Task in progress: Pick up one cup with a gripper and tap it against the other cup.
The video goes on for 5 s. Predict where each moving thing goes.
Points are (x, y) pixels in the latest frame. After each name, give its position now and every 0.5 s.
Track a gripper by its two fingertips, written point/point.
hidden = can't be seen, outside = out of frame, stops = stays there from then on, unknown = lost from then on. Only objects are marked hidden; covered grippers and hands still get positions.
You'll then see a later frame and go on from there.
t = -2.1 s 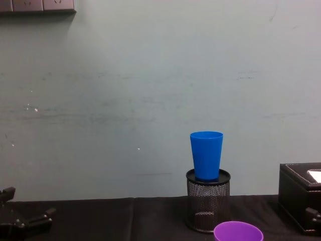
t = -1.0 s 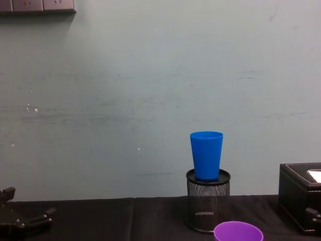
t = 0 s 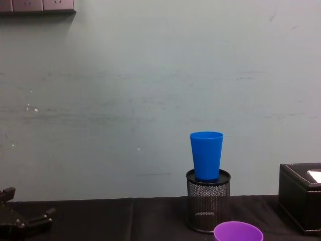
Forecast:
purple plastic cup: (237, 240) (237, 240) (235, 240) (230, 240) (230, 240) (231, 227) (236, 193) (238, 155) stops
right gripper: outside (238, 240)/(272, 235) (215, 240)/(251, 224) (207, 240)/(238, 223) (209, 240)/(236, 227) (209, 223)/(237, 212) (210, 178)/(239, 171) (211, 136)/(240, 132) stops

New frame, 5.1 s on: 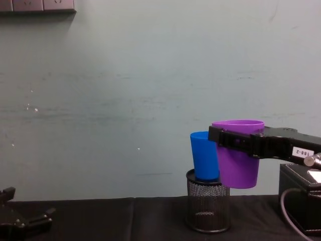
purple plastic cup: (238, 153) (238, 153) (238, 153) (238, 153) (238, 153) (238, 153) (238, 150) (235, 146) (225, 147) (218, 145) (215, 141)
right gripper: (211, 133)/(240, 130) (211, 133)/(240, 130) (211, 133)/(240, 130) (211, 133)/(240, 130) (211, 133)/(240, 130) (211, 133)/(240, 130) (212, 130)/(240, 127) (209, 126)/(237, 124) (202, 129)/(227, 127) (197, 130)/(219, 128) (194, 126)/(216, 124)

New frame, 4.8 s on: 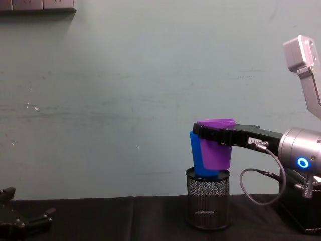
purple plastic cup: (216, 144) (214, 136) (214, 135) (214, 135) (214, 135) (214, 135) (214, 135) (214, 135) (214, 135) (214, 135) (215, 141)
right gripper: (195, 129)/(217, 127) (193, 121)/(214, 119) (193, 119)/(214, 118) (193, 119)/(214, 118) (193, 119)/(214, 118) (193, 119)/(214, 118) (193, 119)/(214, 118) (193, 119)/(214, 118) (193, 119)/(214, 118) (193, 119)/(214, 118) (194, 125)/(216, 123)

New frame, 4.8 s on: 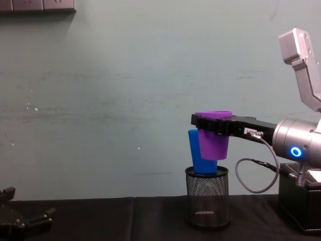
purple plastic cup: (214, 135) (217, 150) (221, 166) (227, 225) (231, 240) (232, 240) stops
right gripper: (193, 119)/(214, 118) (195, 133)/(219, 130) (197, 146)/(223, 142) (200, 208)/(230, 197) (206, 237)/(235, 222) (207, 238)/(236, 224) (208, 239)/(238, 225) (205, 237)/(239, 221) (213, 216)/(250, 202) (228, 184)/(265, 175) (242, 168)/(280, 162)

